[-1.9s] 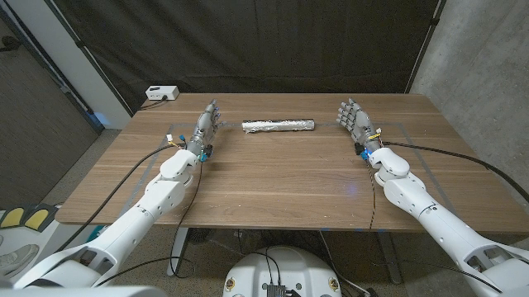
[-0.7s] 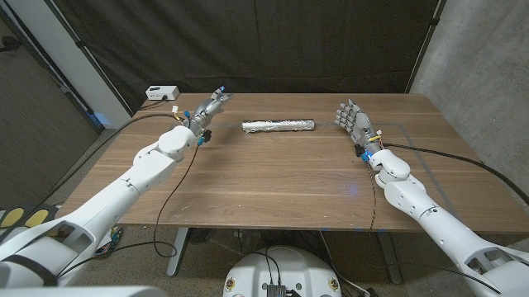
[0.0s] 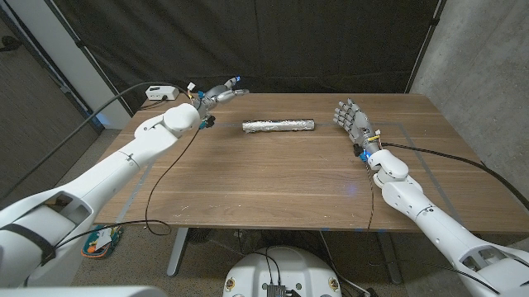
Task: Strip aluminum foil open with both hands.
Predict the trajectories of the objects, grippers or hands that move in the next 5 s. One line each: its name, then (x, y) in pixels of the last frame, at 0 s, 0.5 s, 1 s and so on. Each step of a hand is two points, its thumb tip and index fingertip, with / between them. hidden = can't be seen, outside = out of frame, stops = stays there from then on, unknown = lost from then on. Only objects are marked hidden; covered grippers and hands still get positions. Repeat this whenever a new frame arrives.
left hand: (249, 92)/(240, 78) (256, 93)/(251, 79) (262, 96)/(261, 82) (265, 101)/(266, 89) (266, 109)/(269, 97) (268, 112)/(270, 99) (269, 115)/(273, 101) (270, 117)/(275, 103) (272, 120)/(279, 103) (275, 124)/(283, 104) (277, 127)/(286, 107)

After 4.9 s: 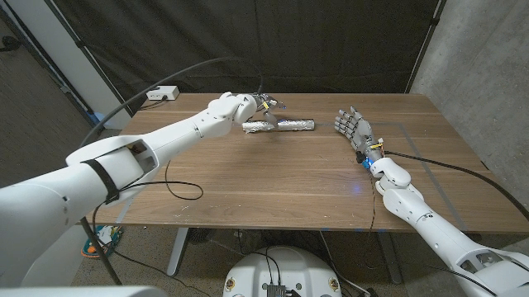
aluminum foil roll: (279, 125) (279, 125) (279, 125) (279, 125) (279, 125) (279, 127) (279, 128) (279, 129) (277, 127) (283, 124) (289, 115)
left hand: (277, 126)/(286, 106) (279, 128)/(288, 109) (278, 130)/(287, 111) (278, 133)/(287, 114) (278, 135)/(287, 116) (278, 135)/(286, 117) (278, 135)/(285, 119) (279, 134)/(283, 120) (281, 131)/(279, 118) (288, 125)/(282, 117) (293, 115)/(287, 110)

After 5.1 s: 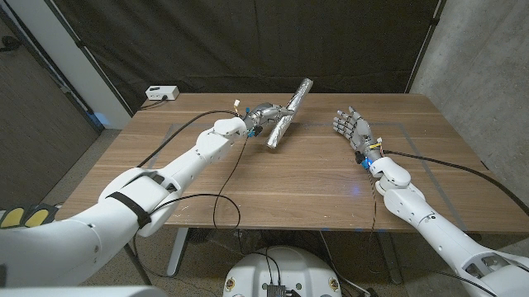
aluminum foil roll: (290, 113) (290, 106) (289, 101) (286, 101) (285, 103) (285, 106) (287, 107) stops
left hand: (294, 112)/(288, 108) (293, 106)/(293, 107) (291, 99)/(297, 104) (286, 98)/(295, 104) (284, 99)/(294, 105) (284, 102)/(295, 108) stops
right hand: (350, 106)/(337, 111) (348, 105)/(336, 110) (345, 101)/(333, 105) (336, 93)/(327, 96) (326, 86)/(320, 87) (317, 85)/(311, 81) (308, 86)/(305, 79) (300, 86)/(300, 80) (291, 87)/(296, 80) (276, 89)/(289, 82) (275, 95)/(286, 84)

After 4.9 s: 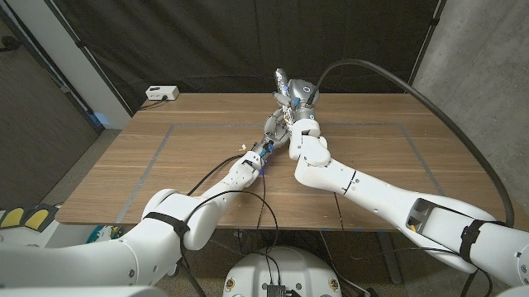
aluminum foil roll: (289, 109) (289, 109) (288, 110) (287, 112) (286, 114) (275, 111) (269, 105) stops
left hand: (286, 106)/(298, 111) (285, 106)/(298, 111) (284, 106)/(297, 111) (280, 103)/(292, 111) (275, 99)/(287, 110) (276, 100)/(283, 108) (280, 101)/(280, 105) (282, 106)/(279, 105) (283, 108)/(279, 106) stops
right hand: (275, 94)/(286, 84) (275, 97)/(285, 86) (278, 97)/(284, 87) (278, 98)/(283, 90) (279, 99)/(282, 93) (279, 99)/(281, 93) (280, 99)/(282, 93) (281, 96)/(283, 88) (277, 96)/(278, 88) (272, 98)/(273, 91) (272, 97)/(273, 90)

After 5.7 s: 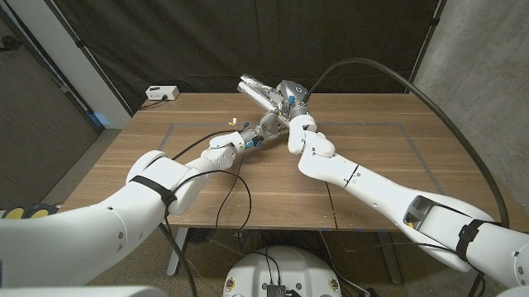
aluminum foil roll: (274, 104) (277, 105) (278, 104) (280, 103) (281, 100) (284, 96) (287, 93) (290, 89) (293, 86) (289, 87) (288, 94)
left hand: (282, 108)/(286, 110) (282, 107)/(290, 111) (282, 108)/(291, 112) (284, 109)/(293, 113) (285, 111)/(295, 115) (286, 112)/(296, 116) (287, 113)/(297, 117) (288, 114)/(297, 118) (290, 115)/(298, 119) (292, 114)/(300, 120) (294, 113)/(302, 120)
right hand: (271, 95)/(274, 88) (273, 94)/(276, 88) (274, 92)/(277, 87) (274, 88)/(276, 82) (275, 84)/(278, 77) (277, 76)/(280, 70) (281, 70)/(284, 64) (286, 65)/(289, 58) (290, 59)/(294, 52) (285, 54)/(298, 44) (280, 54)/(299, 40)

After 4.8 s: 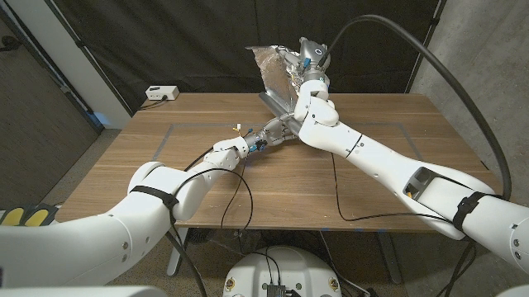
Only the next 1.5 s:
aluminum foil roll: (286, 89) (291, 101) (295, 111) (295, 111)
right hand: (280, 51)/(300, 40) (280, 58)/(299, 41) (281, 63)/(299, 42) (283, 59)/(303, 40)

